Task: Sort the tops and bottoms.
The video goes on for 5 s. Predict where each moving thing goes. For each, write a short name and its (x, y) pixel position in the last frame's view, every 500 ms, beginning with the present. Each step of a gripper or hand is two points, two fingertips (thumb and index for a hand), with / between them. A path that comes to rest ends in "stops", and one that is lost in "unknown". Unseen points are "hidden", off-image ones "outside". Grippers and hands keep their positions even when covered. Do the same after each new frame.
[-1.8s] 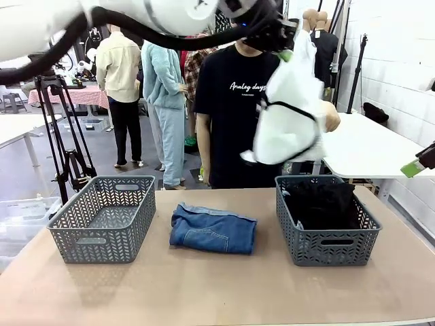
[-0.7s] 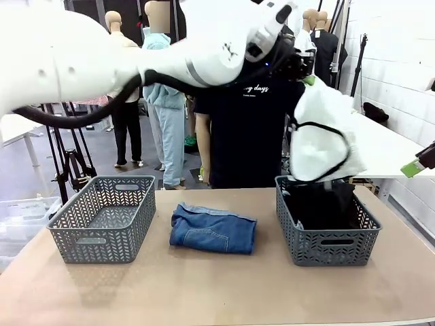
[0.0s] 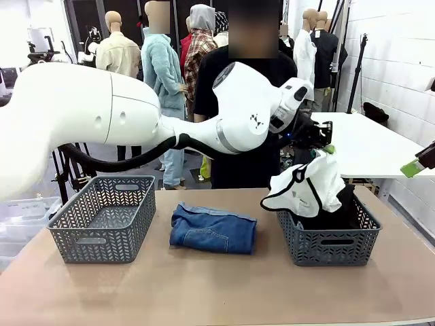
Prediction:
white top with black trim: (309, 187) (311, 189) (312, 198) stops
robot's left gripper: (331, 145)/(331, 145) (334, 152)/(334, 152) (351, 209)/(351, 209) (344, 208)/(344, 208) (349, 196)/(337, 196) (342, 187)/(320, 185) (342, 181)/(321, 179) (338, 174)/(316, 172) stops

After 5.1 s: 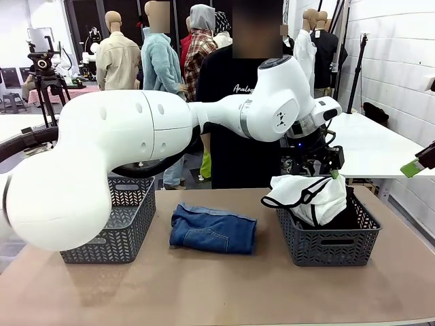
robot's left gripper: (337, 176)/(315, 173) (337, 176)/(315, 173) (341, 171)/(319, 168) (314, 130)/(292, 125) (292, 135)/(269, 131) (294, 136)/(271, 131) (243, 152)/(223, 143) (188, 161)/(169, 151) (162, 158)/(139, 152) (158, 174)/(136, 168) (163, 170)/(142, 164)
robot's right gripper: (418, 161)/(404, 173) (418, 161)/(404, 173) (418, 161)/(404, 173) (418, 161)/(404, 173) (418, 161)/(404, 173) (418, 161)/(404, 173) (418, 161)/(404, 173) (418, 161)/(404, 173) (418, 161)/(404, 173) (418, 161)/(404, 173) (359, 154)/(354, 170)

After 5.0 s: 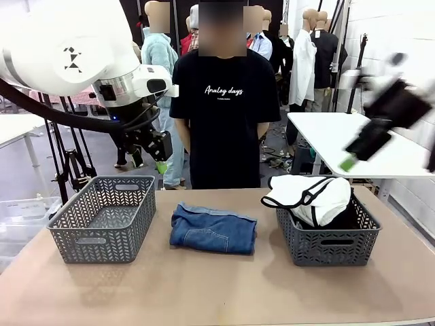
robot's right gripper: (359, 154)/(354, 170) (282, 139)/(281, 151) (264, 151)/(263, 161) (269, 152)/(263, 163) (251, 185)/(235, 198) (248, 186)/(232, 200) (231, 200)/(213, 214) (227, 208)/(209, 222) (226, 211)/(209, 224) (223, 219)/(206, 234) (224, 226)/(207, 240)

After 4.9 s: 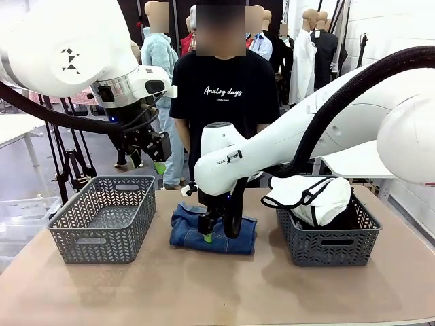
blue denim shorts: (213, 230) (213, 230) (215, 221) (217, 213) (223, 197) (229, 182) stops
robot's right gripper: (224, 225)/(207, 239) (224, 230)/(209, 242) (221, 235)/(215, 240) (220, 227)/(218, 229) (229, 176)/(226, 178) (236, 157)/(232, 159) stops

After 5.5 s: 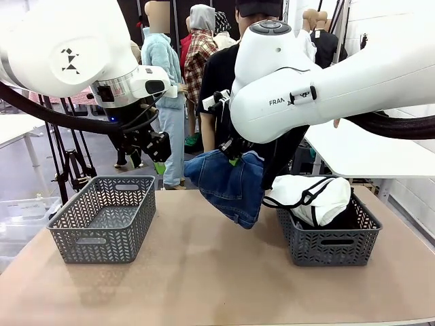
white top with black trim: (310, 198) (310, 198) (310, 198) (310, 198) (310, 198) (311, 199) (311, 200) (312, 202) (313, 204) stops
blue denim shorts: (230, 185) (230, 185) (252, 167) (290, 137) (328, 107) (344, 140) (343, 143) (330, 167) (321, 184) (321, 188) (320, 192)
hand on the right: (329, 112)/(335, 128) (325, 113)/(330, 129) outside outside outside (281, 171)/(285, 176) (285, 178)/(288, 184) outside outside outside outside
robot's right gripper: (236, 160)/(233, 162) (236, 160)/(233, 162) (238, 157)/(234, 159) (271, 106)/(266, 108) (338, 80)/(332, 81) (356, 117)/(350, 119) (354, 111)/(349, 113) (345, 150)/(340, 151) (323, 178)/(319, 178) (321, 183)/(316, 183) (315, 195)/(311, 195)

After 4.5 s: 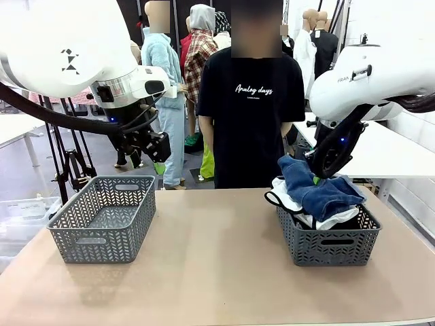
blue denim shorts: (321, 188) (320, 192) (319, 195) stops
robot's right gripper: (321, 183)/(316, 183) (315, 195)/(311, 195) (311, 205)/(307, 205) (310, 210)/(306, 210) (310, 210)/(306, 209) (316, 208)/(302, 208) (327, 197)/(300, 197) (329, 184)/(301, 184) stops

